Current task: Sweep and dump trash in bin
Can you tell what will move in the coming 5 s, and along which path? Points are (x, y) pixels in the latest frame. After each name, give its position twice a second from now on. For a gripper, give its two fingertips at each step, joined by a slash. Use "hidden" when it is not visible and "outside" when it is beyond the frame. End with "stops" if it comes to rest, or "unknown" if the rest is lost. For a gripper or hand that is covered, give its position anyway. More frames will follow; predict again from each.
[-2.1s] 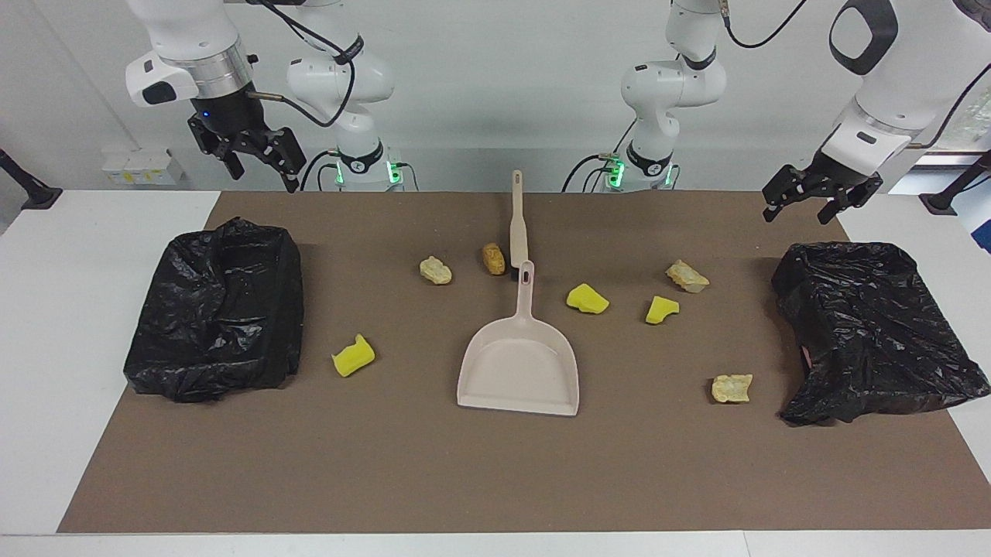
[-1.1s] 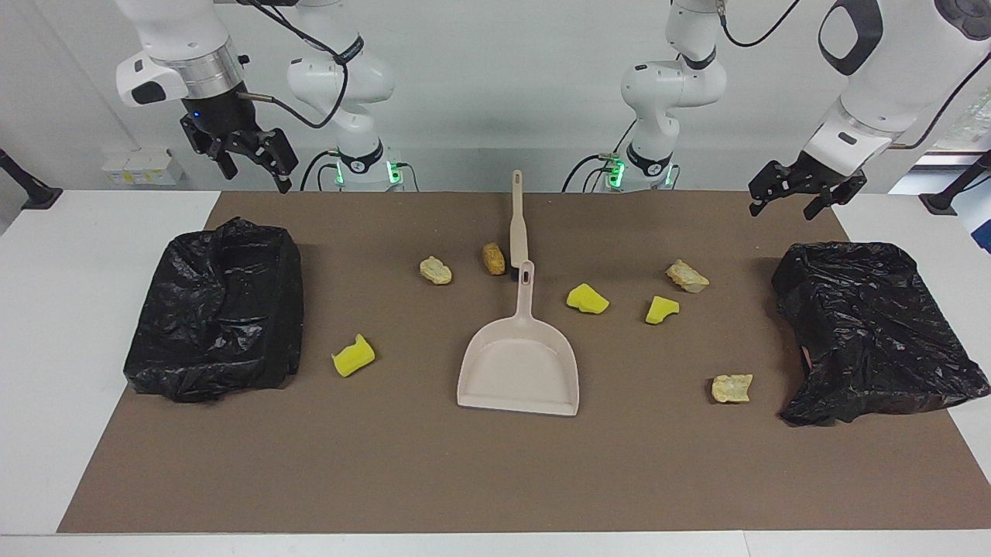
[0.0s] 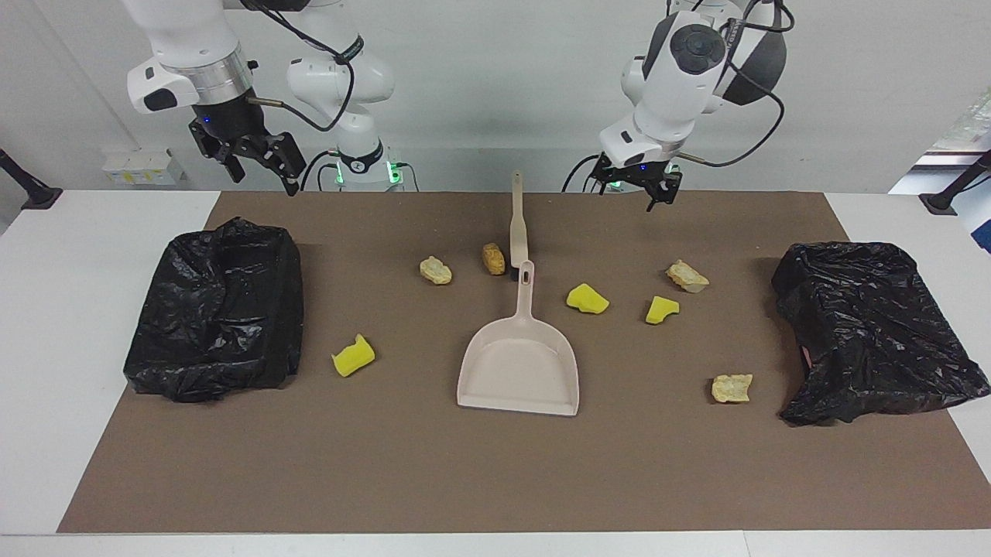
beige dustpan: (519, 354) (519, 354) (519, 354) (519, 354) (519, 354) (519, 354) (519, 354) (526, 356) (531, 353) (525, 346) (510, 336)
beige hand brush: (517, 229) (517, 229) (517, 229) (517, 229) hidden hidden hidden (554, 235) (569, 240) (606, 243) (657, 241)
yellow sponge chunk: (587, 299) (587, 299) (587, 299) (587, 299) (587, 299) (587, 299) (587, 299) (587, 299) (594, 301) (604, 305) (607, 306)
robot's left gripper: (599, 192)/(642, 207) (542, 192)/(582, 203) (505, 201)/(541, 209) (499, 200)/(533, 204) (504, 202)/(532, 206) (512, 205)/(524, 206) (523, 211)/(533, 212) (532, 213)/(542, 214) (563, 214)/(573, 215) (601, 212)/(611, 212) (639, 210)/(649, 206)
robot's right gripper: (242, 179)/(292, 192) (264, 211)/(316, 220) (329, 250)/(382, 254) (432, 260)/(482, 263) (490, 286)/(535, 287) (510, 303)/(548, 302) (509, 304)/(539, 304) (518, 305)/(533, 304) (507, 301)/(521, 297) (470, 310)/(480, 299) (444, 325)/(447, 312)

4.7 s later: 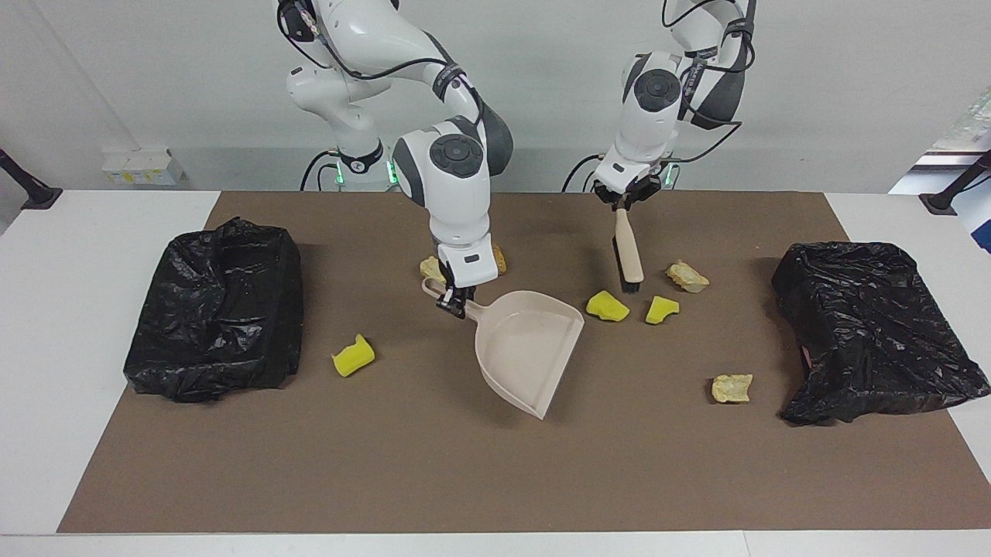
beige dustpan: (520, 344) (502, 331) stops
beige hand brush: (626, 243) (680, 240) (684, 254) (670, 272) (610, 289) (542, 282) (561, 291) (626, 310) (718, 332) (743, 349) (698, 350)
yellow sponge chunk: (607, 306) (607, 306) (607, 306) (602, 306) (566, 305) (495, 313) stops
yellow sponge wedge: (661, 309) (661, 309) (661, 309) (650, 317) (603, 346) (576, 356) stops
tan bread scrap: (687, 277) (687, 277) (683, 278) (657, 293) (595, 309) (522, 316) stops
pale pastry scrap: (731, 388) (731, 388) (731, 388) (731, 388) (731, 388) (731, 388) (731, 388) (731, 388) (731, 388) (720, 389) (671, 383)
robot's left gripper: (620, 208)/(631, 206) (654, 215)/(663, 209) (657, 236)/(664, 231) (646, 247)/(655, 244) (598, 267)/(608, 266) (534, 251)/(545, 253) (548, 259)/(559, 260) (633, 282)/(644, 281) (728, 300)/(741, 300) (747, 317)/(760, 317) (685, 314)/(697, 317)
robot's right gripper: (456, 318)/(463, 306) (445, 328)/(446, 314) stops

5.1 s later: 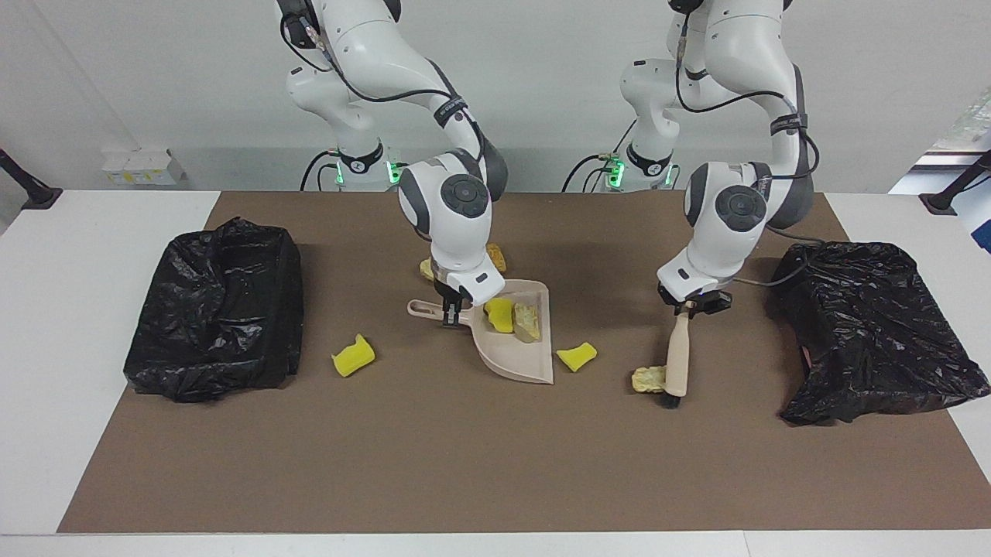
beige dustpan: (503, 326) (503, 326) (502, 326) (455, 325) (359, 320) (239, 296) (167, 284) (161, 280) (166, 268) (157, 242) (166, 232)
beige hand brush: (678, 348) (585, 314) (574, 308) (588, 305) (591, 299) (556, 261) (544, 247) stops
yellow sponge chunk: (499, 314) (499, 314) (495, 314) (444, 308) (349, 303) (230, 280) (158, 265) (154, 261) (188, 254) (228, 255) (228, 258)
yellow sponge wedge: (576, 356) (533, 347) (522, 347) (457, 353) (356, 350) (236, 323) (164, 309) (165, 305) (205, 298) (235, 302) (242, 311)
tan bread scrap: (526, 320) (523, 320) (517, 320) (461, 324) (365, 317) (245, 292) (173, 280) (171, 277) (204, 273) (235, 277) (237, 282)
pale pastry scrap: (650, 379) (559, 348) (547, 347) (484, 346) (390, 340) (273, 311) (202, 301) (202, 297) (237, 285) (262, 280) (262, 280)
robot's left gripper: (663, 309)/(674, 311) (576, 278)/(587, 280) (552, 266)/(563, 267) (599, 283)/(609, 282) (578, 272)/(589, 270) (535, 235)/(545, 233) (526, 220)/(536, 218) (525, 232)/(555, 226) (562, 280)/(600, 271) (630, 312)/(671, 307) (700, 290)/(745, 292)
robot's right gripper: (449, 325)/(451, 312) (449, 325)/(450, 312) (445, 322)/(446, 309) (422, 330)/(424, 317) (305, 321)/(310, 307) (172, 301)/(178, 288) (76, 277)/(83, 263) (73, 273)/(75, 259) (98, 269)/(95, 255) (92, 234)/(91, 219) (75, 203)/(77, 188)

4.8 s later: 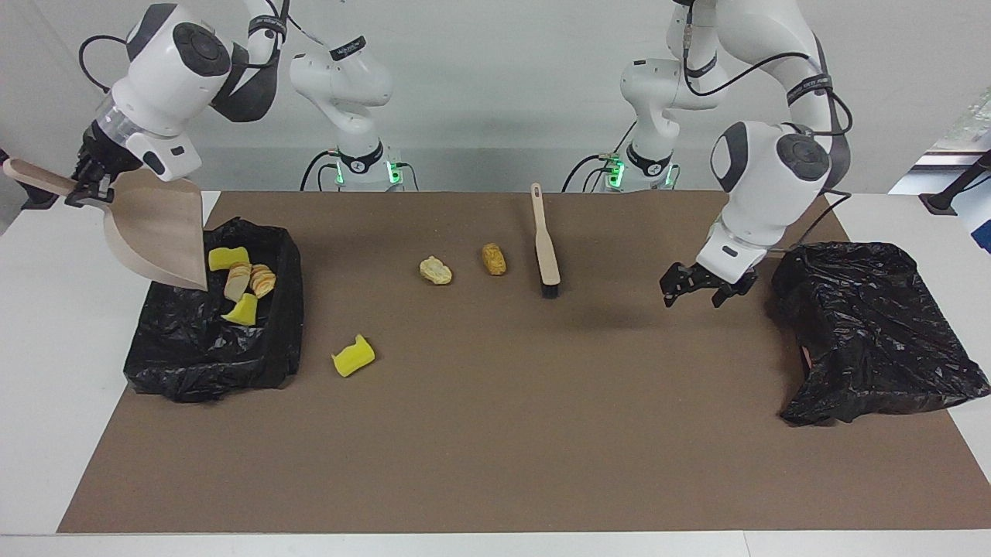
beige dustpan: (147, 221) (192, 246) (272, 283) (366, 335) (443, 374) (531, 391) (558, 390) stops
robot's left gripper: (668, 303)/(712, 303) (732, 276)/(778, 277) (759, 249)/(810, 249) (753, 241)/(804, 243) (752, 239)/(802, 240) (756, 239)/(806, 240) (754, 238)/(804, 238) (749, 235)/(799, 236) (739, 237)/(790, 239) (726, 248)/(778, 252) (658, 284)/(709, 289)
robot's right gripper: (72, 205)/(73, 190) (99, 209)/(103, 195) (226, 236)/(237, 226) (325, 287)/(342, 280) (434, 318)/(450, 315) (518, 331)/(534, 331) (544, 334)/(559, 334) (549, 330)/(564, 330) (547, 329)/(570, 328) (531, 291)/(575, 288) (494, 223)/(539, 219)

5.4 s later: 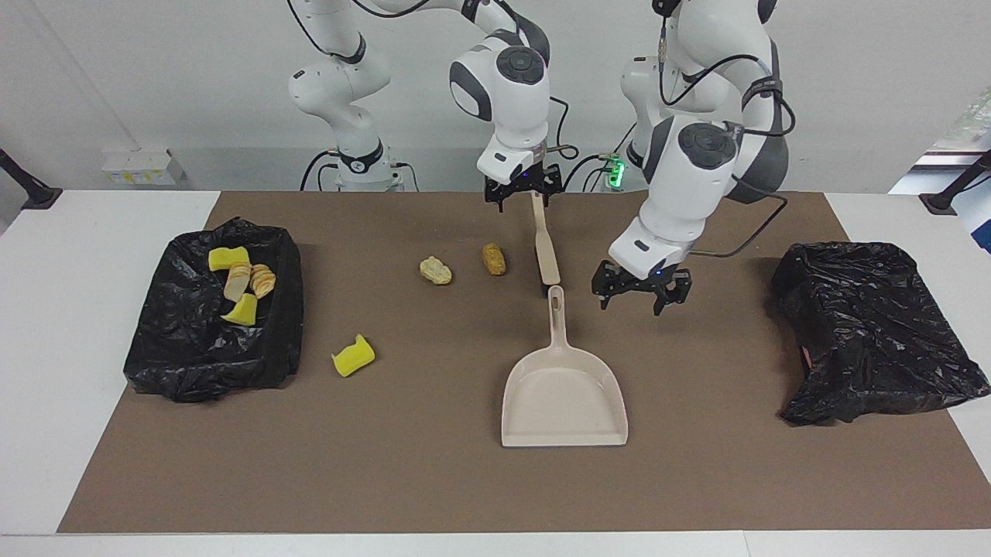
beige dustpan: (564, 385) (564, 385) (564, 385) (562, 386) (573, 389) (601, 395) (599, 362) (591, 318) (574, 280) (550, 270) (540, 268)
beige hand brush: (545, 246) (545, 246) (545, 246) (544, 246) (536, 246) (517, 248) (443, 271) (372, 313) (336, 341) (412, 316) (469, 291)
yellow sponge block: (353, 357) (353, 357) (353, 357) (353, 357) (353, 357) (353, 357) (353, 357) (353, 357) (364, 355) (442, 331) (504, 312)
robot's left gripper: (600, 308)/(648, 313) (552, 319)/(597, 324) (541, 315)/(579, 319) (556, 324)/(571, 325) (593, 330)/(608, 333) (633, 304)/(647, 311) (659, 288)/(666, 300) (657, 272)/(660, 284) (620, 248)/(623, 259) (593, 230)/(597, 240) (591, 240)/(597, 249)
robot's right gripper: (502, 209)/(543, 204) (520, 212)/(557, 206) (524, 207)/(559, 202) (533, 210)/(545, 209) (533, 212)/(543, 211) (472, 209)/(484, 210) (379, 260)/(391, 262) (317, 283)/(330, 285) (341, 290)/(353, 291) (419, 270)/(430, 268) (442, 245)/(452, 241)

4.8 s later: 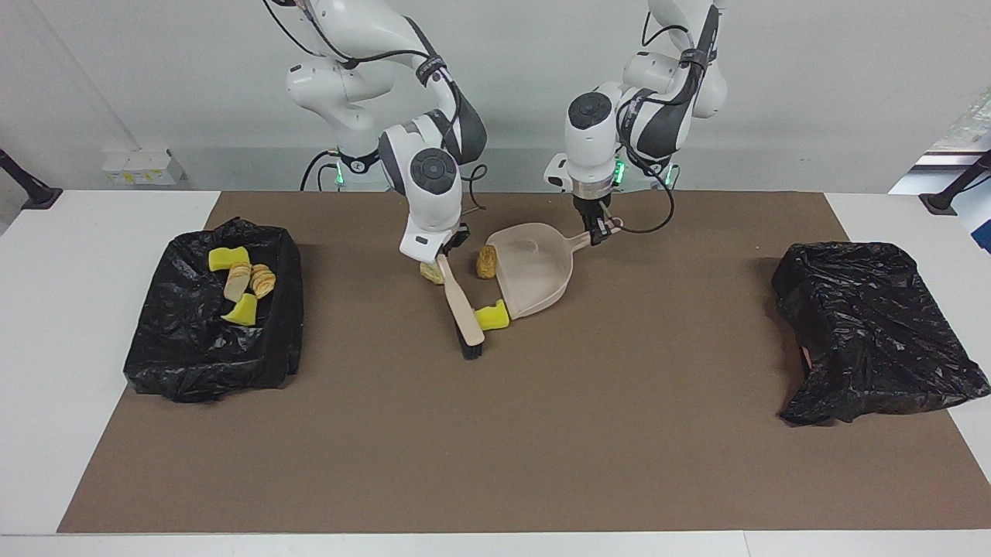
beige dustpan: (537, 265) (543, 272) (543, 276) (542, 277) (542, 277) (542, 277) (539, 277) (547, 291) (573, 315) (623, 335) (664, 344)
beige hand brush: (460, 300) (481, 280) (479, 265) (422, 270) (395, 272) (407, 267) (459, 270) (490, 271) (489, 261) (502, 249) (516, 244)
yellow sponge block: (492, 316) (519, 308) (536, 303) (539, 301) (539, 300) (539, 300) (535, 299) (543, 314) (573, 340) (625, 362) (666, 373)
brown nugget: (486, 261) (495, 259) (514, 258) (526, 257) (526, 257) (526, 257) (524, 257) (529, 269) (553, 291) (601, 308) (639, 314)
pale oval bread scrap: (435, 271) (435, 271) (435, 271) (435, 271) (435, 271) (435, 271) (481, 276) (522, 293) (546, 316) (594, 336) (633, 344)
robot's left gripper: (588, 235)/(593, 244) (593, 245)/(599, 254) (593, 246)/(599, 256) (593, 246)/(599, 256) (592, 246)/(597, 256) (591, 246)/(597, 256) (589, 248)/(594, 257) (598, 266)/(604, 276) (637, 290)/(645, 300) (697, 306)/(706, 318) (772, 311)/(781, 324)
robot's right gripper: (433, 258)/(443, 255) (464, 229)/(474, 224) (460, 222)/(470, 218) (394, 225)/(405, 223) (383, 229)/(394, 228) (444, 228)/(454, 226) (485, 231)/(496, 229) (480, 229)/(491, 226) (477, 219)/(489, 217) (504, 205)/(514, 205) (510, 210)/(520, 210)

